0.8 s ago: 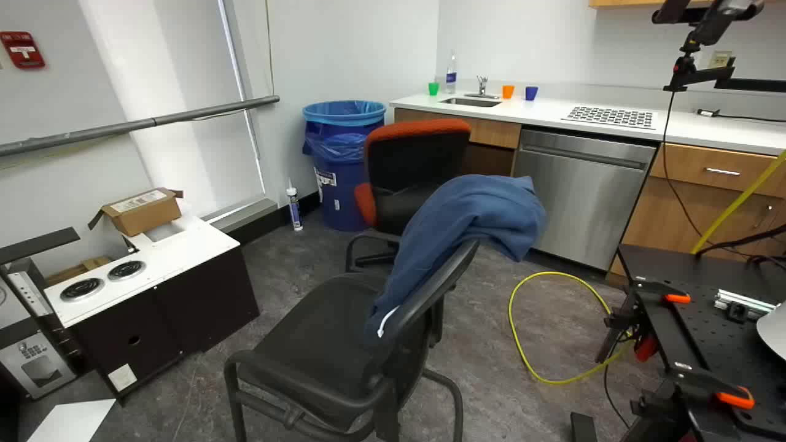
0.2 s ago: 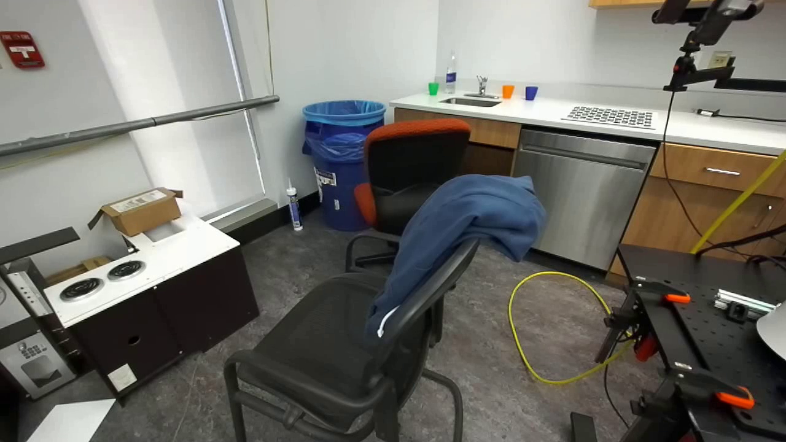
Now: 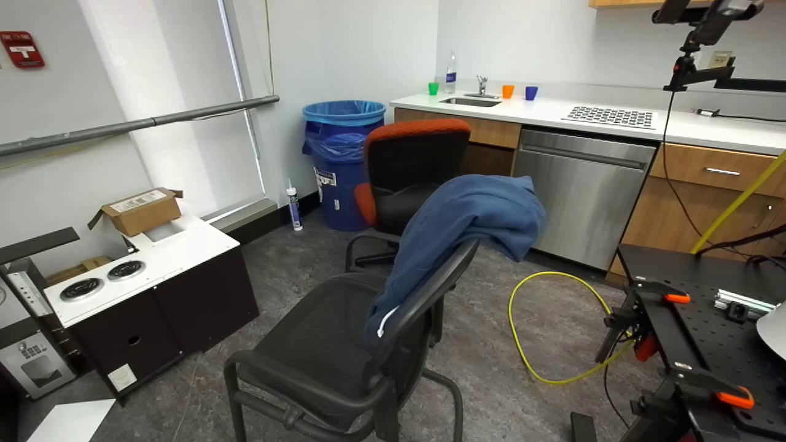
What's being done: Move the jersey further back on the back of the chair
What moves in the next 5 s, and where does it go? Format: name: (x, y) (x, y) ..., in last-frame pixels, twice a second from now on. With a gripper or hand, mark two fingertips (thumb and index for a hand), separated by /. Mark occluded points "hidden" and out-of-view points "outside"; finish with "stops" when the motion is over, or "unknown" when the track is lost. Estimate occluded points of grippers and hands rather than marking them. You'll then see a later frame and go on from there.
human hand: outside outside outside outside outside outside (763, 114)/(752, 125) (765, 121)/(751, 130) (771, 132)/(756, 140) (779, 147)/(768, 154) (781, 140)/(772, 146)
gripper: (667, 22)/(700, 41) (667, 22)/(700, 41) (661, 29)/(692, 48) (597, 63)/(608, 81) (552, 110)/(552, 128) (524, 132)/(519, 151) (499, 152)/(491, 172) (481, 174)/(472, 196) (483, 185)/(474, 208) (493, 195)/(484, 218) (498, 209)/(492, 227)

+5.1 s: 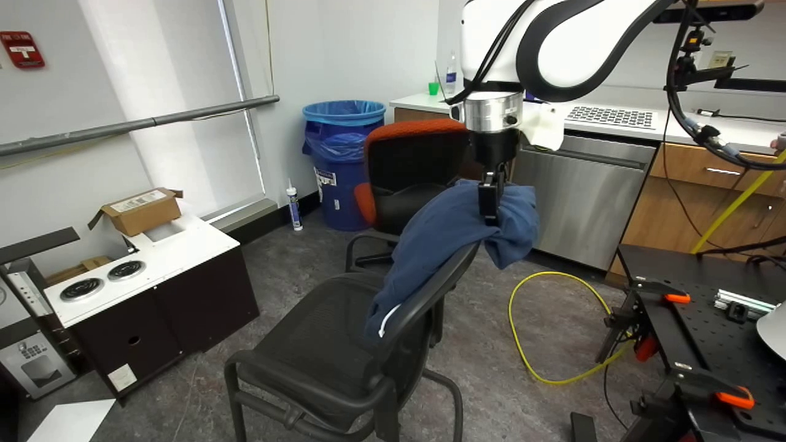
blue hooded jersey: (450, 243) (436, 234) (423, 225) (418, 212) (430, 191) (442, 170) (478, 162) (521, 195) (496, 243) (462, 272) (459, 292)
human hand: (781, 139)/(772, 145) (778, 104)/(768, 110) (776, 70)/(763, 76) (774, 47)/(760, 53) outside outside outside outside outside outside outside
gripper: (498, 210)/(492, 226) (489, 204)/(488, 206) (460, 155)/(458, 157) (426, 118)/(424, 119) (406, 76)/(403, 76) (436, 10)/(434, 10) (542, 16)/(545, 16) (637, 86)/(643, 86) (645, 161)/(653, 163) (631, 178)/(666, 191) (610, 167)/(648, 183)

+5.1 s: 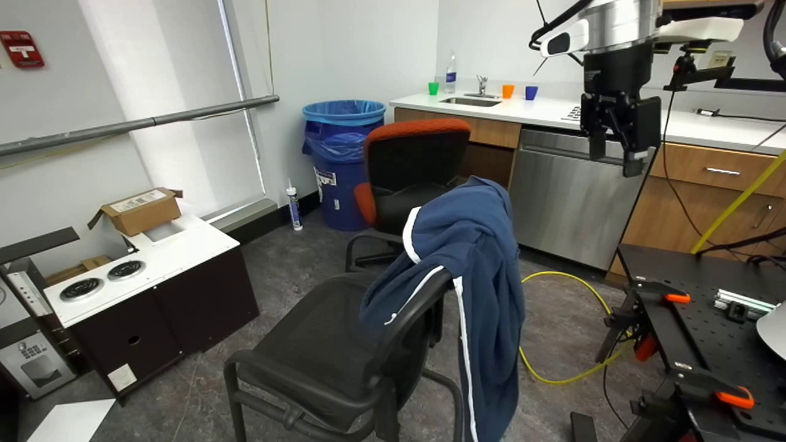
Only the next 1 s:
gripper: (599, 159)/(630, 175) (582, 146)/(604, 160) (582, 146)/(604, 160)

